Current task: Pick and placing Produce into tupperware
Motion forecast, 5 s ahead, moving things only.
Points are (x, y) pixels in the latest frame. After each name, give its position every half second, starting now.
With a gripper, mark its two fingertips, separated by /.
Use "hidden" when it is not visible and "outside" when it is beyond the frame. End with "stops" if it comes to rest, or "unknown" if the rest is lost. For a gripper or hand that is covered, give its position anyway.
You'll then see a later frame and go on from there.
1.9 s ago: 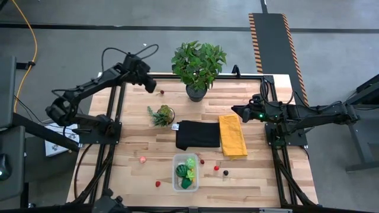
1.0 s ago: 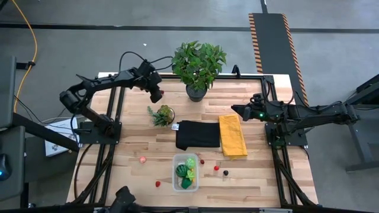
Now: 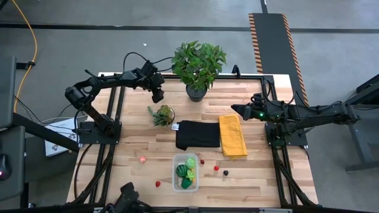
robot's left gripper: (161, 87)/(163, 91) (157, 84)/(160, 88) (154, 83)/(159, 85) (153, 89)/(158, 90) (156, 86)/(161, 87) (156, 89)/(161, 90) (159, 90)/(163, 91) stops

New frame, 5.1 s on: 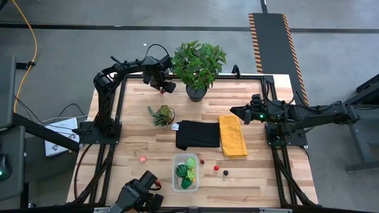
dark red berry: (162, 92) (162, 92) (162, 92) (162, 92) (162, 92) (162, 92) (161, 92) (159, 90) (155, 91) (151, 92) (152, 90)
robot's left gripper: (160, 90)/(164, 92) (160, 90)/(164, 92) (160, 90)/(164, 92) (160, 90)/(164, 92) (160, 91)/(163, 92) (161, 92)/(163, 93) (159, 93)/(161, 94) (159, 86)/(161, 88) (150, 89)/(152, 91) stops

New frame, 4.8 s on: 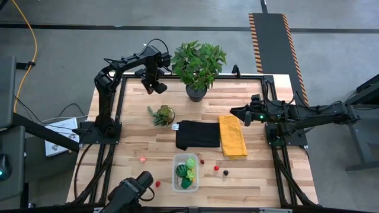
robot's left gripper: (148, 92)/(150, 93) (155, 82)/(157, 84) (156, 72)/(158, 74) (152, 68)/(154, 70) (148, 88)/(149, 90) (142, 110)/(144, 112) (139, 118)/(140, 121) (154, 133)/(155, 136) (167, 146)/(167, 149) (175, 148)/(175, 152) (180, 154)/(180, 158)

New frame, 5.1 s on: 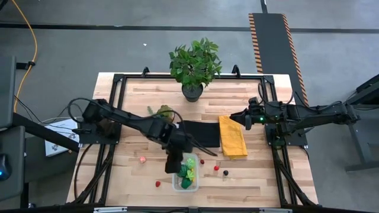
robot's left gripper: (182, 156)/(181, 159) (185, 160)/(185, 164) (186, 162)/(186, 166) (185, 162)/(185, 166) (185, 162)/(184, 167) (180, 160)/(180, 166) (179, 155)/(179, 157) (171, 146)/(171, 146) (155, 140)/(155, 140) (135, 142)/(136, 142) (121, 147)/(121, 147)

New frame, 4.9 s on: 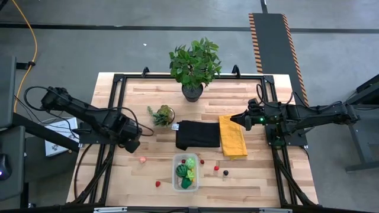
robot's left gripper: (122, 145)/(122, 145) (130, 150)/(130, 150) (138, 156)/(138, 156) (145, 140)/(145, 140) (146, 125)/(146, 125) (143, 144)/(143, 144) (145, 160)/(145, 160) (146, 156)/(146, 157) (146, 163)/(146, 163) (146, 172)/(146, 172) (151, 183)/(151, 183)

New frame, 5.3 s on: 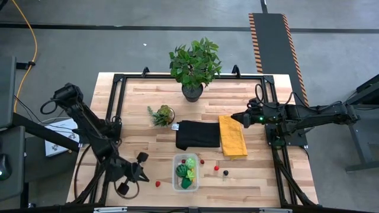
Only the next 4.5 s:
robot's left gripper: (149, 182)/(149, 182) (144, 177)/(144, 177) (147, 174)/(147, 174) (150, 173)/(150, 173) (154, 173)/(150, 177) (156, 175)/(152, 179) (158, 180)/(154, 184) (158, 181)/(154, 185) stops

